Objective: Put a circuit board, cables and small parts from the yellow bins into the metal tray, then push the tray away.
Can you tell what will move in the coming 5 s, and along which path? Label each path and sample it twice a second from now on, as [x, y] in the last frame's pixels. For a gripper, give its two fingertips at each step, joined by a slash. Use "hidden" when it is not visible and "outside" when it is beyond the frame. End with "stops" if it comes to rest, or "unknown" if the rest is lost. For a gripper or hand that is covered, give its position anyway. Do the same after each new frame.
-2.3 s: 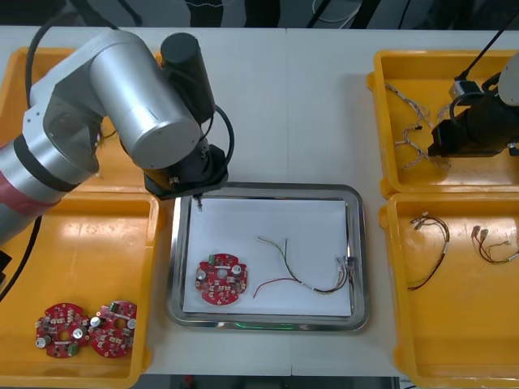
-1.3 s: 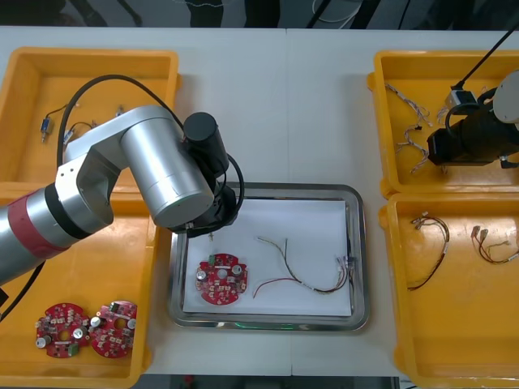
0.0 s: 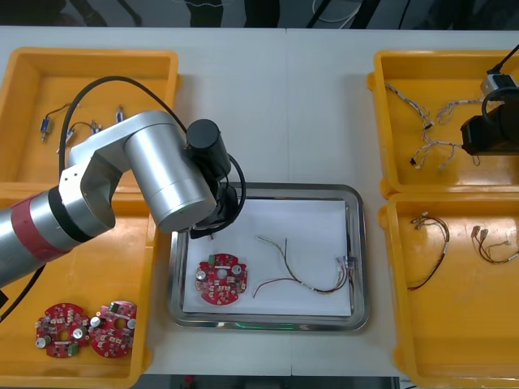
white twisted cable: [444, 148] [454, 146] [455, 150] stops
robot's left gripper: [226, 216]/[201, 221] [213, 201]/[186, 208] [190, 174]/[162, 183] [158, 157]/[131, 169] [148, 144]/[123, 155] [133, 135]/[110, 147] [132, 131]/[111, 143] [135, 133]/[114, 145] [142, 143]/[121, 154] [143, 142]/[123, 154] [154, 150]/[134, 160]
robot's right gripper: [468, 151]/[468, 151] [480, 148]/[480, 148] [467, 148]/[492, 148] [468, 147]/[493, 145] [469, 140]/[492, 133] [463, 134]/[484, 124] [442, 149]/[460, 137] [441, 144]/[459, 132] [439, 155]/[456, 143] [439, 155]/[451, 147] [444, 151]/[444, 151]

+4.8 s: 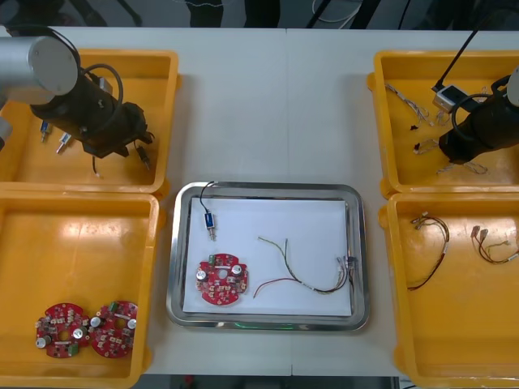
brass solenoid with black lead: [143, 152] [143, 152] [143, 152] [143, 151] [142, 146] [135, 138] [130, 134] stops
white twisted cable: [453, 154] [458, 152] [463, 149] [476, 141] [478, 118] [436, 126] [386, 162] [345, 199] [308, 220] [303, 234] [305, 238]
robot's left gripper: [151, 143]/[131, 154] [156, 153]/[135, 163] [148, 155]/[143, 158] [149, 154]/[143, 157] [147, 148]/[142, 151] [137, 139]/[131, 143] [133, 137]/[126, 140] [134, 136]/[126, 138] stops
robot's right gripper: [444, 152]/[444, 152] [445, 151]/[445, 150] [458, 152]/[458, 152] [476, 139]/[476, 139] [481, 112]/[482, 111] [436, 121]/[436, 120] [386, 162]/[386, 161] [343, 191]/[343, 191] [303, 206]/[303, 205] [297, 221]/[297, 221] [298, 234]/[298, 232]

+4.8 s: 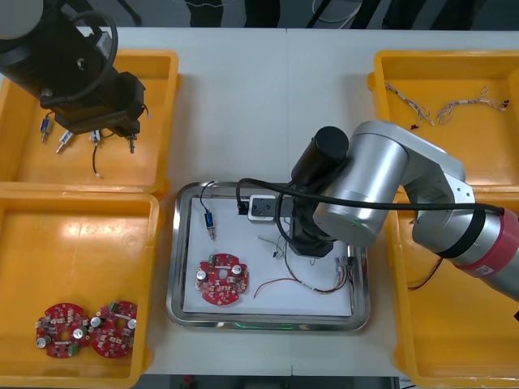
brass solenoid with black lead: [131, 130] [131, 130] [131, 130] [131, 130] [134, 129] [148, 136] [176, 159] [208, 191] hidden hidden hidden
robot's left gripper: [135, 132]/[128, 134] [135, 132]/[128, 134] [135, 132]/[128, 134] [135, 132]/[128, 134] [137, 131]/[129, 133] [147, 136]/[139, 138] [182, 161]/[174, 164] [214, 192]/[205, 194] [227, 200]/[220, 201] [227, 206]/[219, 207] [227, 220]/[220, 221]
robot's right gripper: [298, 228]/[298, 228] [298, 246]/[299, 223] [307, 243]/[309, 216] [327, 214]/[332, 185] [362, 173]/[380, 146] [424, 165]/[452, 152] [487, 168]/outside [513, 202]/outside outside stops

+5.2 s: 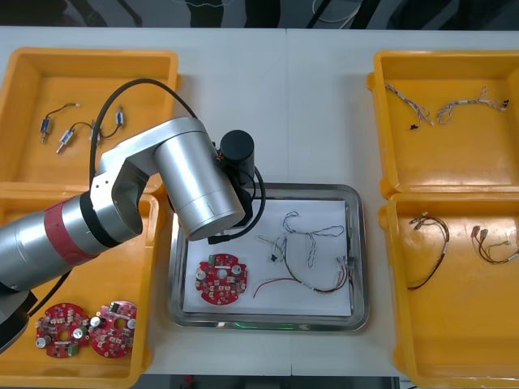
robot's left gripper: [226, 219]/[219, 220] [236, 215]/[211, 218] [235, 211]/[209, 215] [204, 187]/[176, 195] [158, 161]/[128, 168] [114, 155]/[84, 165] [73, 159]/[43, 168] [46, 168]/[15, 173] [44, 190]/[13, 196] [46, 197]/[15, 202] [49, 197]/[18, 202]
robot's right gripper: outside outside outside [494, 215]/outside [439, 246]/[464, 228] [378, 286]/[393, 258] [330, 311]/[338, 279] [292, 316]/[300, 285] [281, 334]/[287, 302] [268, 346]/[273, 315] [261, 346]/[266, 315]

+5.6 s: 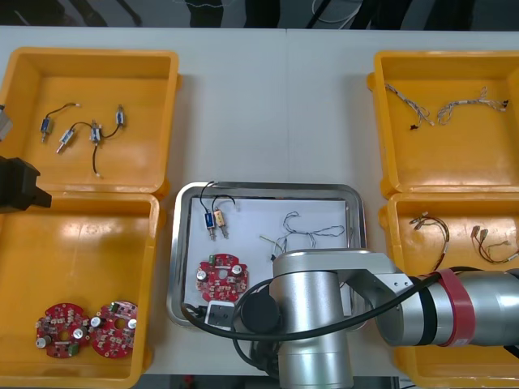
blue solenoid with black lead: [208, 217] [209, 218] [214, 215] [215, 207] [212, 197] [210, 184] [218, 169] [225, 153] [226, 137] [219, 121] [218, 105]
brass solenoid with black lead: [220, 216] [220, 216] [225, 213] [227, 206] [224, 196] [221, 182] [230, 167] [237, 152] [236, 135] [230, 119] [229, 103]
white twisted cable: [306, 237] [306, 238] [310, 240] [311, 232] [309, 216] [306, 197] [312, 185] hidden hidden hidden hidden
metal tray with white liner: [268, 256] [268, 257] [270, 256] [271, 248] [271, 233] [270, 215] [278, 200] [282, 185] [282, 167] [277, 146] [276, 128]
round red circuit board: [221, 279] [222, 279] [224, 276] [225, 268] [226, 256] [226, 240] [235, 224] [239, 208] [238, 189] [235, 170] [233, 152]
multicoloured wire harness: [306, 273] [306, 274] [307, 275] [308, 267] [308, 250] [307, 229] [315, 215] [319, 202] [318, 184] [313, 161] [311, 142]
robot's right gripper: [263, 344]/[267, 314] [259, 344]/[263, 314] [259, 331]/[261, 321] [260, 321]/[261, 312] [267, 305]/[267, 296] [267, 287]/[267, 279] [277, 269]/[277, 261] [280, 250]/[280, 243] [278, 231]/[278, 224] [275, 206]/[275, 199] [275, 184]/[275, 177]

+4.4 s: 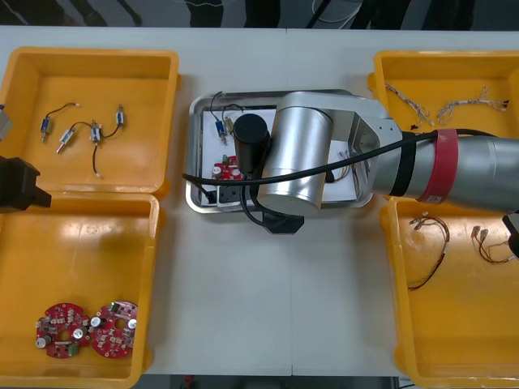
blue solenoid with black lead: [220, 125] [217, 108] [220, 94] [223, 80] [225, 66] stops
brass solenoid with black lead: [230, 122] [229, 106] [231, 93] [234, 79] [236, 66] stops
metal tray with white liner: [277, 150] [276, 130] [277, 116] [278, 102] [279, 88] stops
round red circuit board: [235, 173] [233, 155] [235, 140] [237, 126] [238, 112] stops
multicoloured wire harness: [314, 165] [311, 144] [311, 131] [311, 117] [311, 104] stops
robot's right gripper: [276, 212]/[275, 205] [275, 188]/[274, 182] [276, 169]/[276, 163] [276, 153]/[276, 147] [274, 140]/[274, 134] [273, 148]/[273, 126] [274, 155]/[275, 130] [283, 173]/[284, 146] [307, 193]/[317, 165] [369, 186]/[393, 170] [460, 192]/[490, 187]

